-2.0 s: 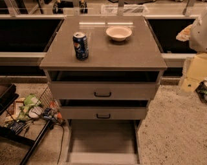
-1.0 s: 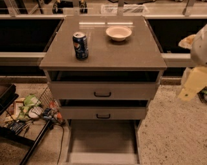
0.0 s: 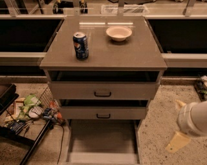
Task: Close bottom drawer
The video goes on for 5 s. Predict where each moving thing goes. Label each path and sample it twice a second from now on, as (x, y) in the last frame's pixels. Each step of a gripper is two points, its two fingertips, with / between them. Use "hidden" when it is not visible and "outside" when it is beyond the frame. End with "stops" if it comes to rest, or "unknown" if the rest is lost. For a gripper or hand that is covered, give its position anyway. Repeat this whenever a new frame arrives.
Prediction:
robot gripper with yellow fingers: (176, 101)/(167, 150) (171, 112)/(161, 157) (170, 113)/(160, 157) (162, 120)/(149, 158) (154, 128)/(140, 159) (150, 144)/(136, 164) (151, 161)/(137, 164) outside outside outside outside

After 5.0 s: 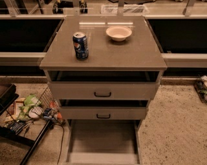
grey drawer with black handle: (103, 143) (103, 142) (103, 137) (103, 133) (103, 128) (103, 127) (103, 126) (103, 122) (103, 120) (104, 118) (104, 117)
robot gripper with yellow fingers: outside outside outside (113, 158)/(114, 161) (113, 153)/(114, 157) (112, 152)/(113, 155) (112, 149)/(113, 151) (114, 145)/(115, 148) (116, 139)/(117, 142) (120, 134)/(121, 137) (125, 134)/(126, 137)

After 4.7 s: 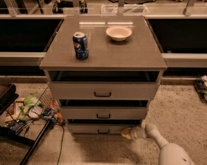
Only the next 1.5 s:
robot gripper with yellow fingers: (121, 132)/(122, 135) (127, 136)/(128, 139) (132, 140)/(133, 143) (136, 142)/(137, 145)

